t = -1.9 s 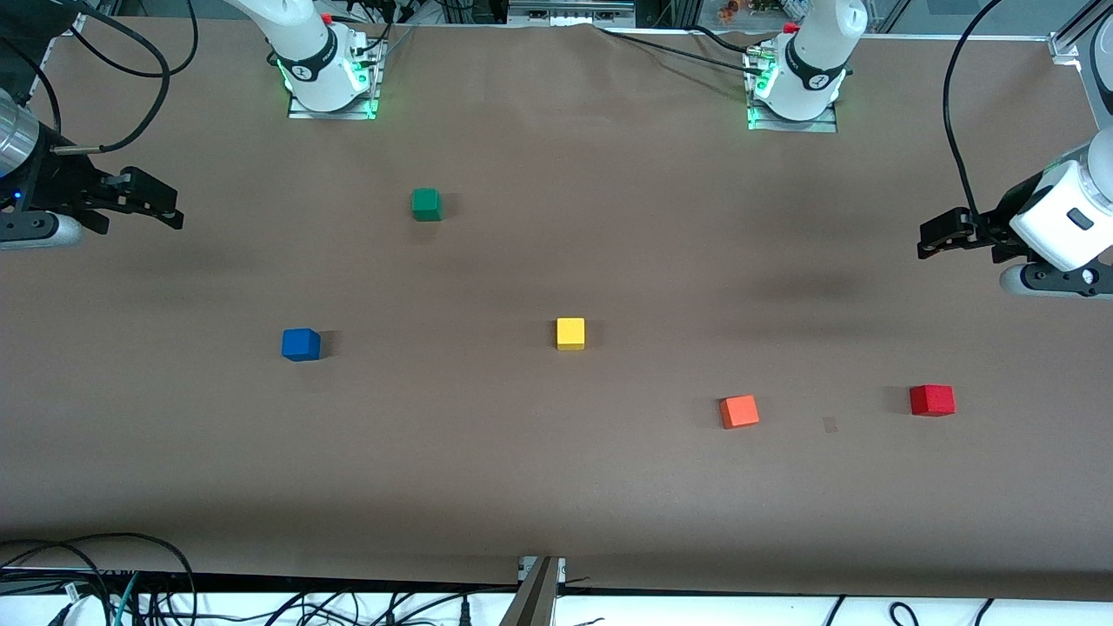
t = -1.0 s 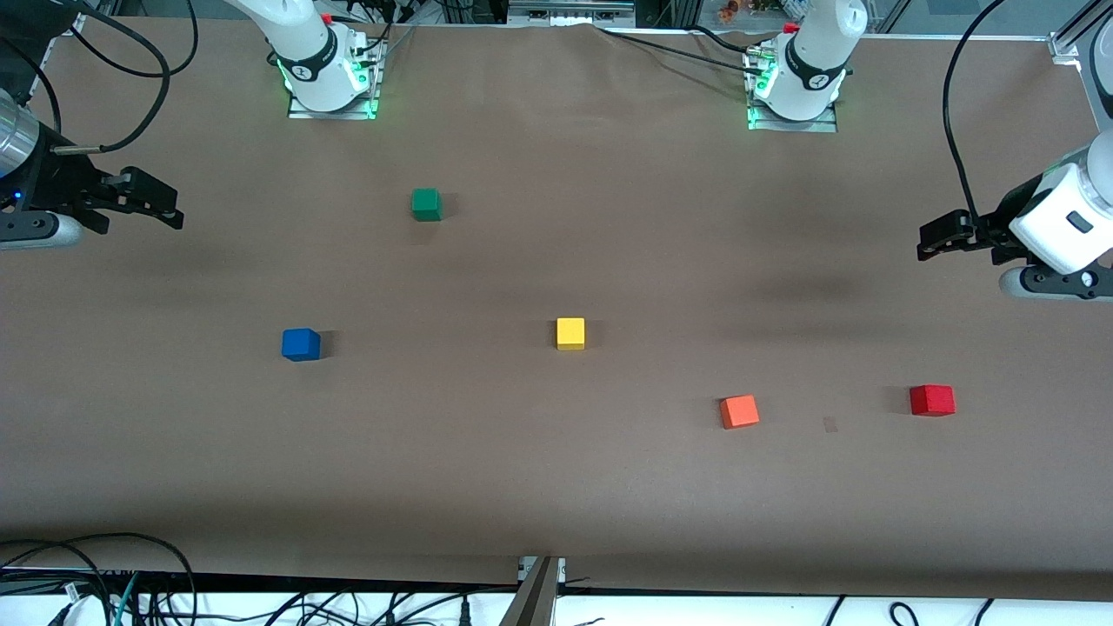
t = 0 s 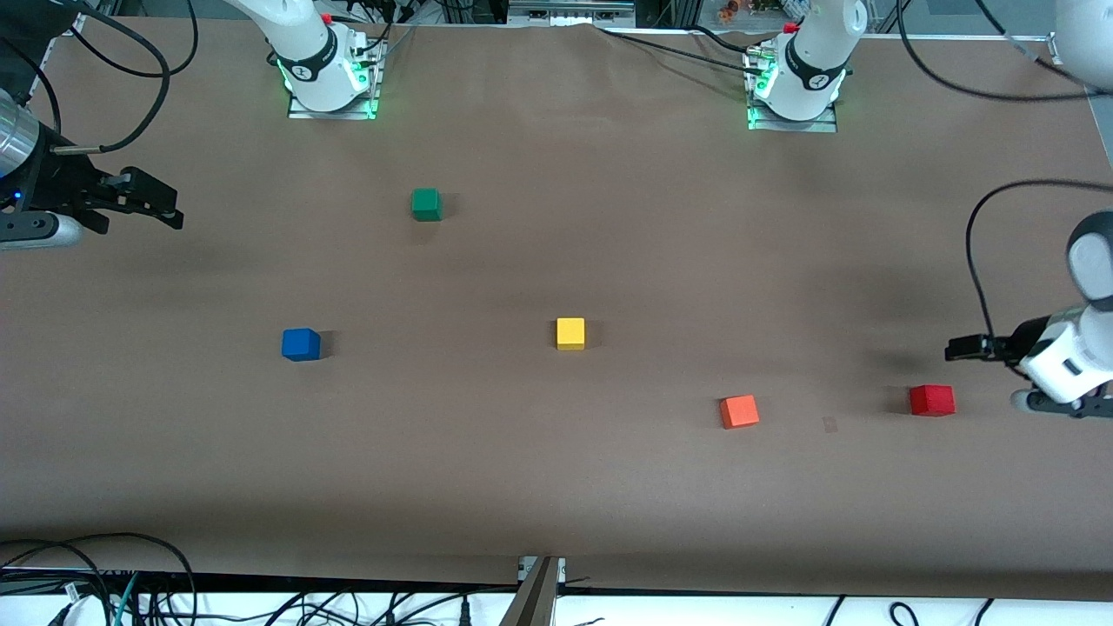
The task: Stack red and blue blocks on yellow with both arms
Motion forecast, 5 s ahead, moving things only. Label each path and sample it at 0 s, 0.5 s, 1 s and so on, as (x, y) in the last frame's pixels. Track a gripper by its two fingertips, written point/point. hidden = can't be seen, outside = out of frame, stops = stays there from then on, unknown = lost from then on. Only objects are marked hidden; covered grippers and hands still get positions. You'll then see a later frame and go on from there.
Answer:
red block: (932, 400) (932, 400) (932, 400) (932, 400) (933, 402) (899, 409) (779, 389) (680, 363) (627, 344) (582, 326) (575, 325)
robot's left gripper: (948, 358)/(1003, 363) (919, 385)/(969, 390) (916, 393)/(966, 400) (920, 398)/(969, 404) (927, 401)/(956, 404) (905, 411)/(935, 417) (769, 393)/(801, 398) (619, 338)/(649, 342) (579, 324)/(609, 328) (572, 324)/(601, 325) (563, 326)/(591, 327)
robot's right gripper: (109, 227)/(177, 223) (109, 227)/(177, 223) (107, 227)/(175, 223) (99, 227)/(168, 225) (98, 228)/(167, 225) (102, 231)/(171, 229) (132, 251)/(197, 248) (178, 286)/(236, 279) (248, 324)/(297, 317) (272, 339)/(315, 332) (275, 350)/(313, 343)

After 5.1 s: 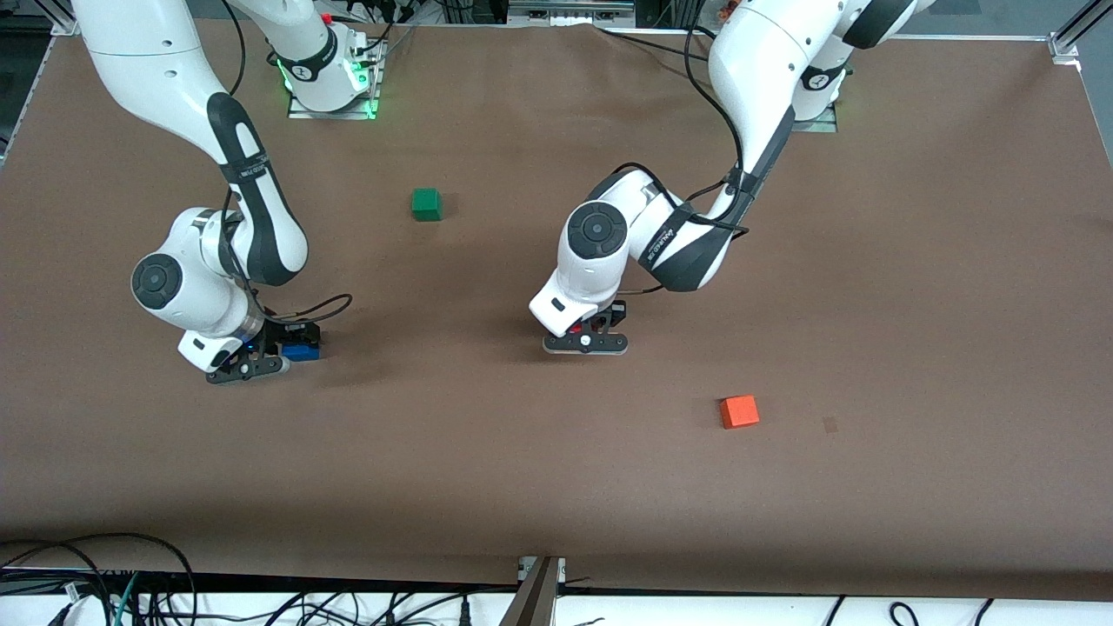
blue block: (301, 344) (298, 346) (292, 357) (288, 363) (294, 363) (295, 363) (325, 354) (444, 324) (544, 305) (569, 310) (570, 312)
robot's left gripper: (563, 326)/(592, 327) (561, 325)/(589, 325) (559, 326)/(588, 326) (556, 328)/(585, 328) (556, 328)/(585, 328) (550, 326)/(599, 325) (660, 360)/(719, 352) (901, 331)/(974, 332) (912, 326)/(985, 327) (905, 297)/(975, 299) (908, 256)/(974, 255)
robot's right gripper: (275, 351)/(312, 344) (280, 354)/(307, 349) (276, 367)/(303, 361) (271, 374)/(299, 367) (279, 373)/(307, 367) (280, 373)/(308, 366) (302, 366)/(330, 361) (430, 323)/(461, 322) (537, 312)/(568, 313) (555, 322)/(585, 322) (554, 322)/(583, 322)

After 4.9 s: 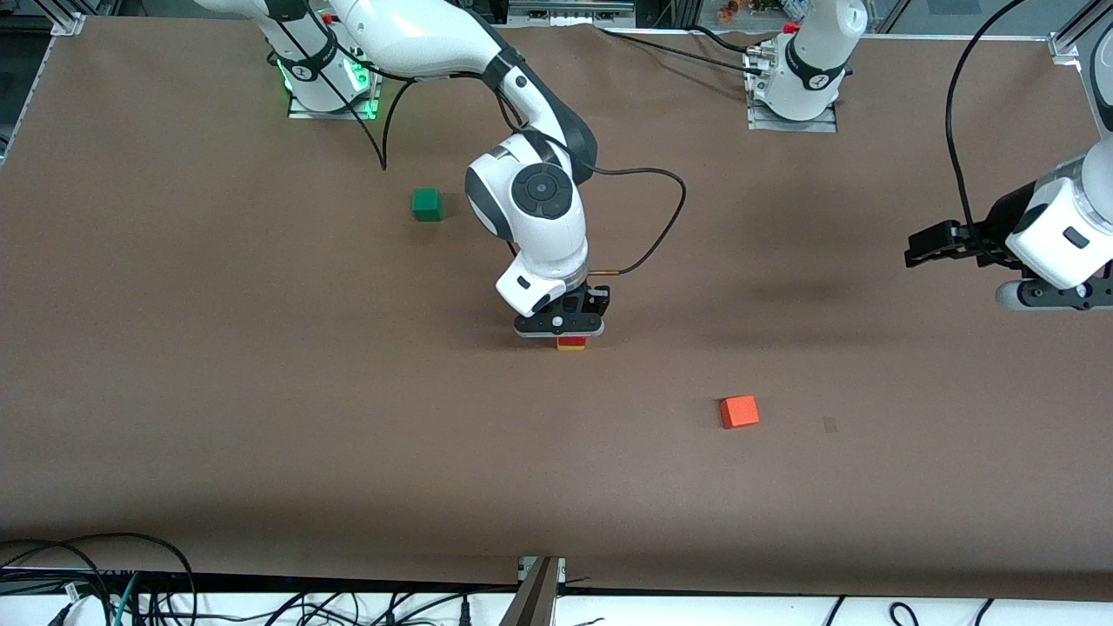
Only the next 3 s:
robot's right gripper: (554, 322)/(583, 322) (555, 322)/(584, 322) (553, 322)/(587, 322) (537, 324)/(589, 325) (370, 331)/(428, 346) (207, 261)/(262, 279) (124, 220)/(182, 233)

